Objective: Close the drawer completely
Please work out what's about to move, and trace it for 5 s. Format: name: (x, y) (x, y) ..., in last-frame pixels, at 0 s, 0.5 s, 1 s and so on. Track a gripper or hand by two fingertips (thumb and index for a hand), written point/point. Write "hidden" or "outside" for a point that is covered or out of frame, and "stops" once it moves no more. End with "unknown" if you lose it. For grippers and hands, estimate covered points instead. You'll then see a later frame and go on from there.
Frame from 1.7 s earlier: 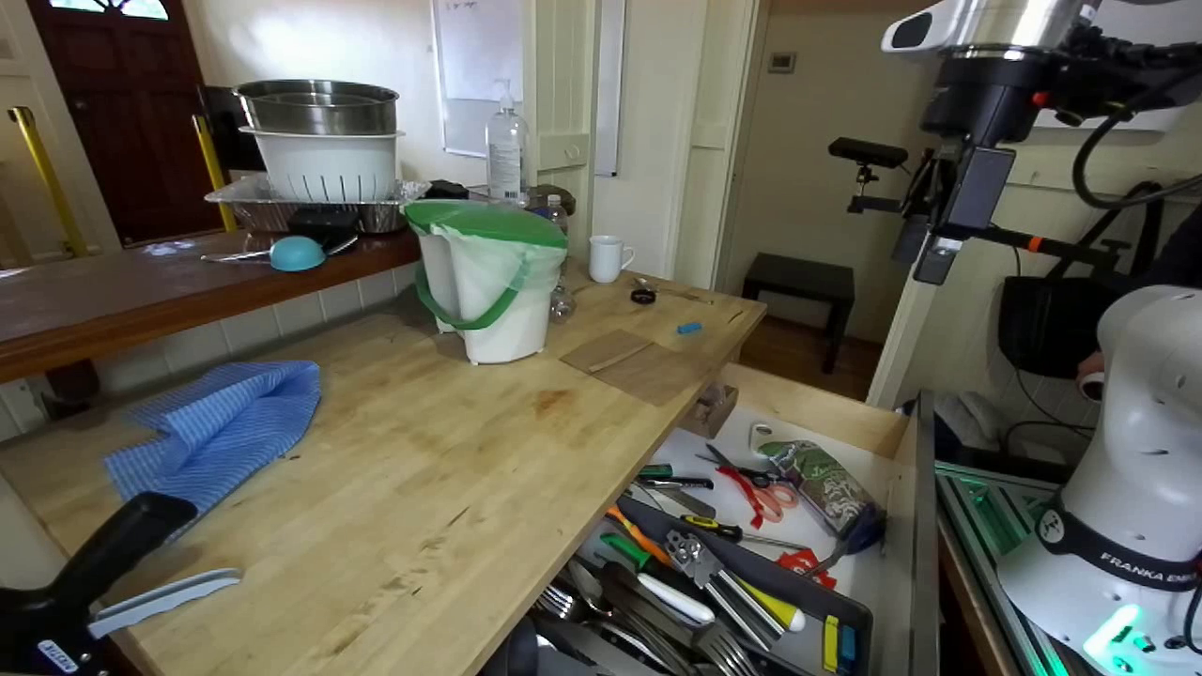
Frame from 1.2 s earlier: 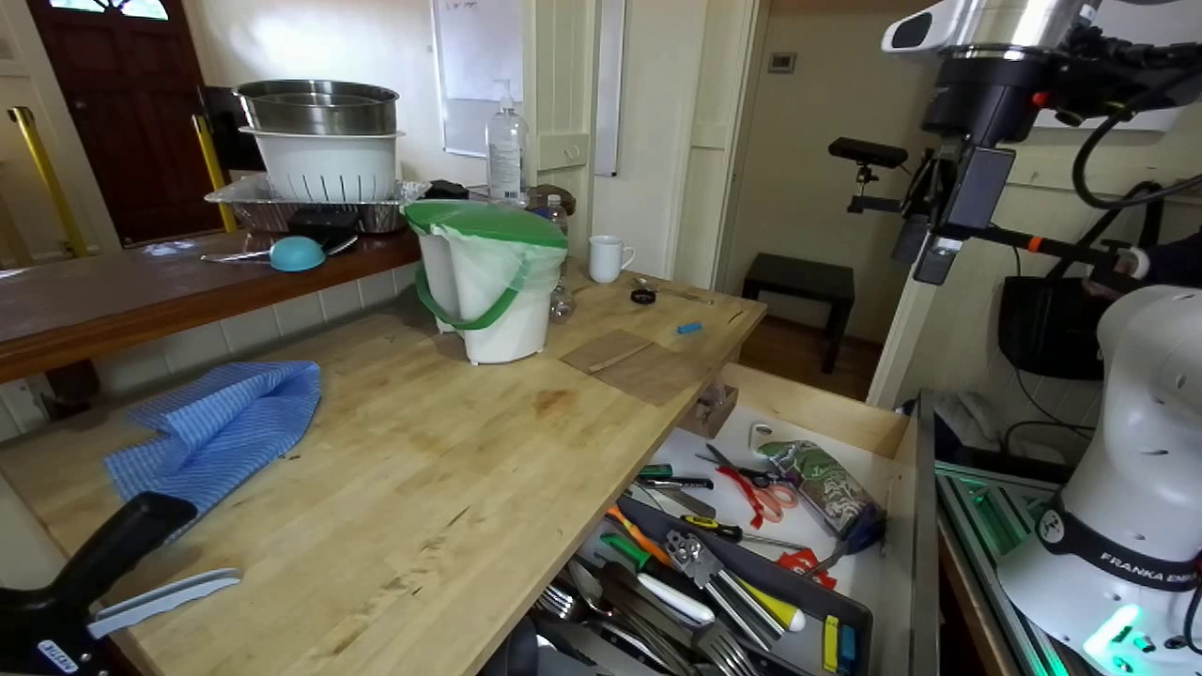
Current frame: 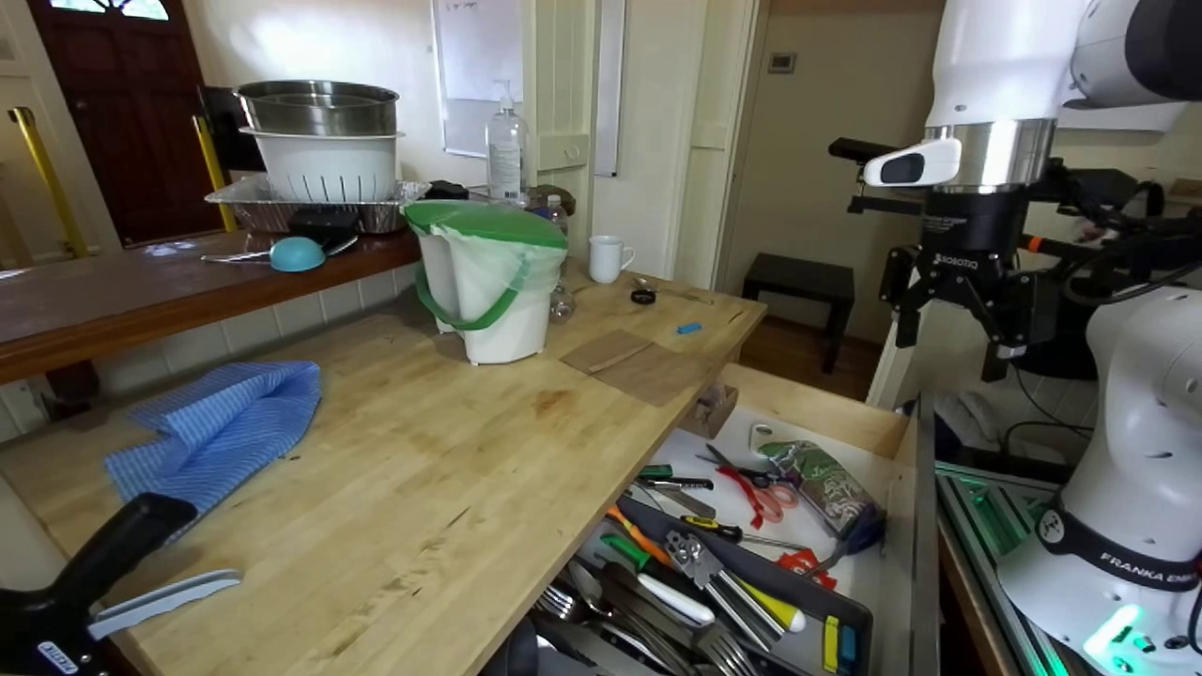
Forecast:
human hand: (1108, 227)/(1093, 238) (1112, 222)/(1095, 235) (1116, 218)/(1097, 233) outside (1144, 246)/(1123, 257) (1129, 222)/(1109, 235) (1108, 190)/(1091, 204) (1098, 170)/(1081, 185) (1108, 174)/(1091, 188) (1115, 174)/(1099, 189) (1119, 175)/(1103, 194)
gripper: (904, 346)/(983, 378) (904, 349)/(984, 385) (892, 394)/(981, 438) (803, 428)/(887, 465) (811, 504)/(897, 528) (847, 538)/(936, 562) (856, 550)/(943, 575) (855, 550)/(943, 575) (859, 562)/(949, 589) (850, 574)/(940, 601) (837, 571)/(924, 599)

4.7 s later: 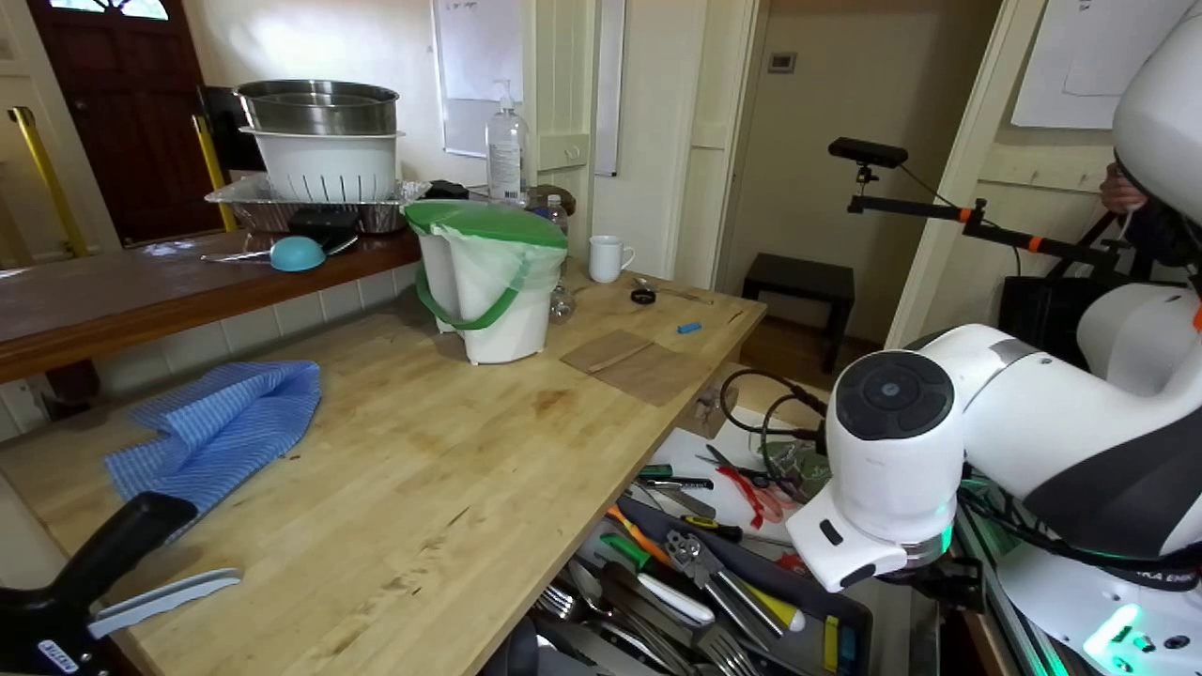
wide utensil drawer: (736, 539) (726, 535) (706, 530) (684, 524) (665, 520) (663, 520) (662, 520) (656, 518) (647, 516) (638, 514) (633, 513)
human hand: (1116, 171)/(1101, 188) (1119, 178)/(1102, 199) (1086, 178)/(1067, 201) (1103, 170)/(1086, 189) (1122, 160)/(1107, 175) (1142, 145)/(1125, 160) (1111, 169)/(1093, 187) (1099, 182)/(1082, 201) outside outside outside
gripper: (846, 577)/(935, 603) (825, 562)/(910, 593) (800, 534)/(875, 570) (764, 464)/(830, 502) (754, 458)/(822, 492) (823, 526)/(903, 551) (821, 567)/(902, 588) (791, 573)/(869, 586) (774, 524)/(844, 533) (762, 482)/(829, 484) (761, 519)/(821, 499)

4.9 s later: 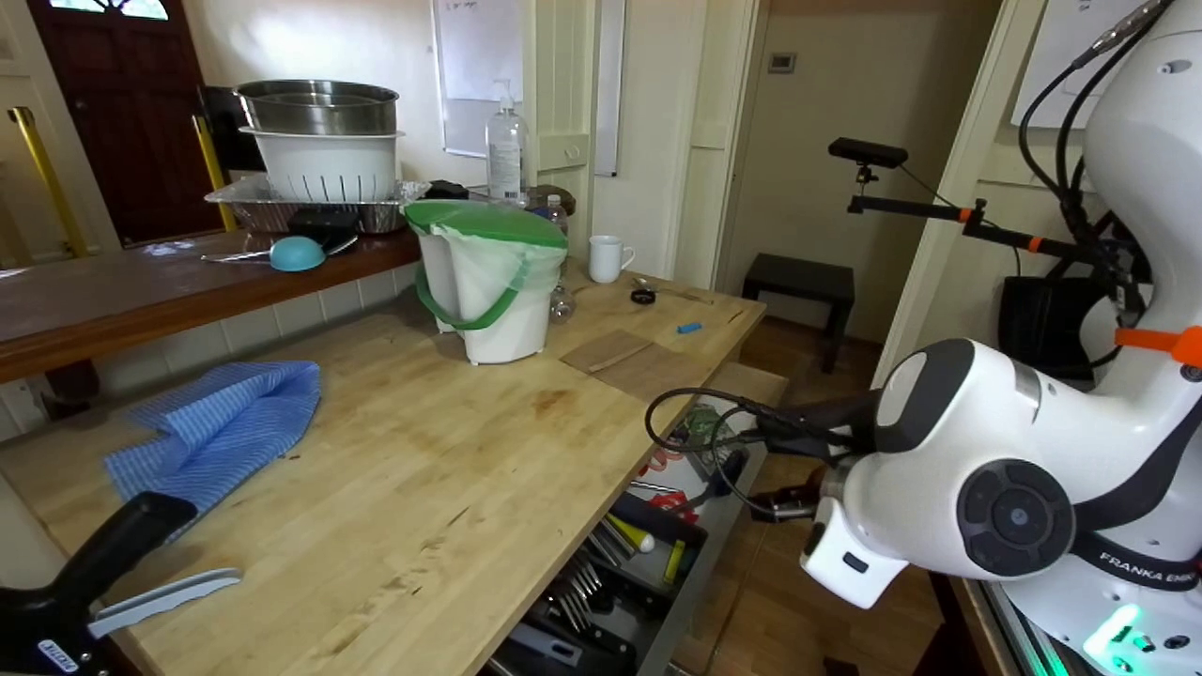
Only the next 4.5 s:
human hand: outside outside outside outside outside (1149, 218)/(1121, 259) outside (1063, 130)/(1042, 158) (1042, 120)/(1022, 145) (1022, 111)/(1001, 133)
gripper: (760, 501)/(823, 487) (764, 567)/(816, 528) (748, 582)/(791, 532) (725, 617)/(745, 549) (699, 563)/(730, 517) (649, 487)/(697, 462) (678, 534)/(728, 500) (765, 558)/(825, 534) (761, 471)/(834, 481) (801, 358)/(873, 388)

